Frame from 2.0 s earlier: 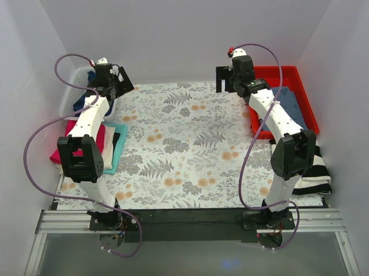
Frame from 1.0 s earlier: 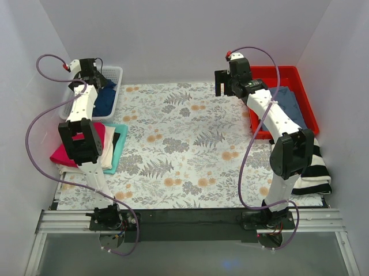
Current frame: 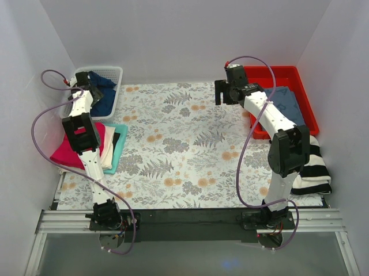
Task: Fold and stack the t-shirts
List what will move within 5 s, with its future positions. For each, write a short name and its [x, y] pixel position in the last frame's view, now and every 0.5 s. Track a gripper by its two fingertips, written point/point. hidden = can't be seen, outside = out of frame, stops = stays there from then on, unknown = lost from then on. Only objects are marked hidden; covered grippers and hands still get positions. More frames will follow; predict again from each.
navy blue Mickey t-shirt: [97, 98] [97, 98] [96, 95] [102, 68] [144, 75] [183, 127] [179, 134] [179, 136] [179, 137] [180, 137] [180, 132]
robot's left gripper: [93, 111]/[95, 96] [94, 103]/[94, 103] [90, 83]/[90, 83] [91, 32]/[91, 32] [156, 38]/[156, 38] [177, 98]/[177, 98] [159, 110]/[159, 110] [160, 117]/[160, 117] [161, 121]/[161, 120] [160, 123]/[160, 123] [159, 124]/[159, 124]
robot's right gripper: [219, 100]/[237, 99] [218, 100]/[236, 99] [216, 100]/[234, 99] [214, 100]/[231, 99] [215, 98]/[232, 98] [224, 93]/[242, 94] [218, 119]/[232, 117] [216, 138]/[230, 136] [216, 138]/[227, 136] [222, 135]/[222, 135] [231, 117]/[231, 117]

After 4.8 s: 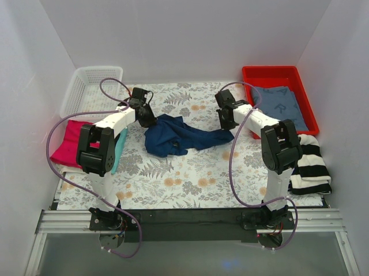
navy blue Mickey t-shirt: [180, 136] [180, 124] [179, 103] [177, 100] [186, 114] [194, 125] stops
robot's left gripper: [159, 124]/[160, 124] [160, 120]/[160, 119] [160, 89]/[160, 89] [153, 78]/[153, 78] [155, 113]/[165, 101] [164, 132]/[175, 123] [166, 155]/[174, 150] [171, 160]/[177, 156] [170, 165]/[176, 162] [171, 161]/[177, 158] [172, 157]/[172, 157]
robot's right gripper: [229, 128]/[229, 128] [238, 88]/[238, 88] [249, 61]/[249, 61] [263, 55]/[263, 55] [249, 78]/[249, 78] [244, 81]/[244, 81] [240, 86]/[240, 86] [242, 88]/[242, 88] stops

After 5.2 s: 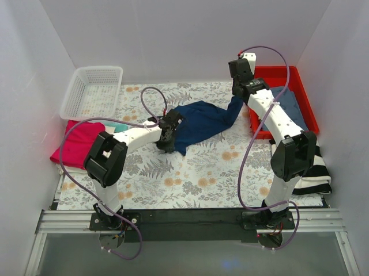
navy blue Mickey t-shirt: [196, 124] [185, 101] [190, 87] [200, 88] [190, 109] [193, 71] [199, 63] [196, 127] [190, 143] [187, 139] [187, 130]
robot's left gripper: [170, 151]/[170, 151] [137, 59]/[137, 59] [127, 41]/[127, 41] [108, 38]/[108, 38] [119, 30]/[119, 30] [124, 23]/[124, 23] [80, 18]/[80, 18] [121, 38]/[121, 38] [140, 114]/[140, 114] [130, 92]/[130, 92] [136, 87]/[136, 87]
robot's right gripper: [245, 89]/[245, 89] [264, 56]/[264, 56] [290, 26]/[290, 26] [318, 9]/[318, 9] outside outside outside outside [222, 72]/[222, 72] [236, 65]/[236, 65] [235, 66]/[235, 66]

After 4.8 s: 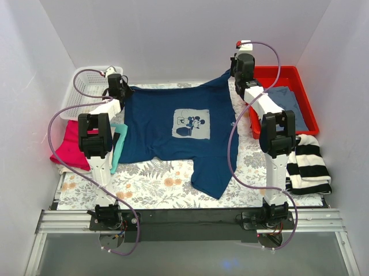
robot's left gripper: [133, 87]/[133, 87] [138, 88]/[138, 88] [137, 87]/[139, 76] [130, 105]/[133, 93] [132, 140]/[136, 129] [128, 159]/[130, 151] [128, 159]/[129, 151] [125, 159]/[126, 154] [125, 152]/[125, 152] [126, 155]/[126, 155] [127, 155]/[127, 155]
robot's right gripper: [237, 63]/[237, 63] [227, 60]/[242, 61] [234, 80]/[248, 80] [226, 120]/[239, 119] [225, 134]/[238, 133] [224, 137]/[237, 136] [225, 139]/[237, 137] [225, 144]/[237, 143] [226, 155]/[239, 153] [218, 176]/[229, 173] [220, 189]/[231, 186]

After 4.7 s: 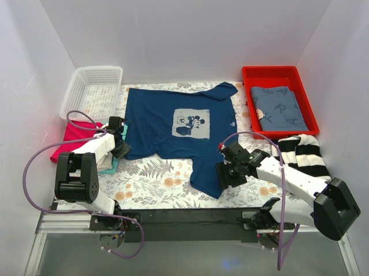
navy blue Mickey t-shirt: [187, 130] [187, 130] [187, 130] [187, 131] [185, 128] [184, 124] [184, 120] stops
robot's left gripper: [127, 155]/[127, 155] [127, 154]/[127, 154] [127, 155]/[127, 155] [123, 155]/[123, 155] [117, 141]/[117, 141] [117, 139]/[117, 139] [118, 131]/[118, 131] [123, 122]/[123, 122] [126, 119]/[126, 119] [125, 115]/[127, 108] [126, 137]/[128, 130]
robot's right gripper: [220, 188]/[231, 185] [218, 188]/[228, 186] [221, 193]/[223, 193] [235, 190]/[235, 190] [245, 159]/[245, 159] [247, 142]/[247, 142] [252, 123]/[252, 123] [244, 110]/[244, 110] [237, 102]/[237, 102] [231, 94]/[240, 95] [233, 124]/[242, 124]

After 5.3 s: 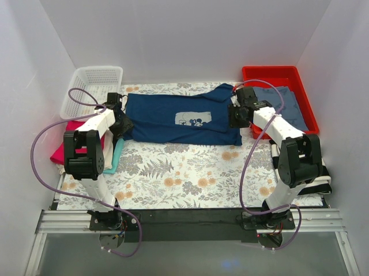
navy blue Mickey t-shirt: [183, 118] [183, 118] [183, 118] [185, 119] [191, 121] stops
robot's left gripper: [129, 136]/[131, 129] [127, 143]/[128, 137] [122, 145]/[124, 139] [121, 145]/[123, 138] [120, 153]/[122, 147] [121, 140]/[123, 133] stops
robot's right gripper: [229, 126]/[237, 126] [223, 134]/[229, 134] [222, 139]/[227, 138] [233, 139]/[238, 139] [245, 142]/[249, 142] [240, 127]/[248, 127] [234, 130]/[242, 131] [234, 133]/[239, 134] [234, 132]/[234, 132] [228, 113]/[228, 113] [223, 109]/[226, 110]

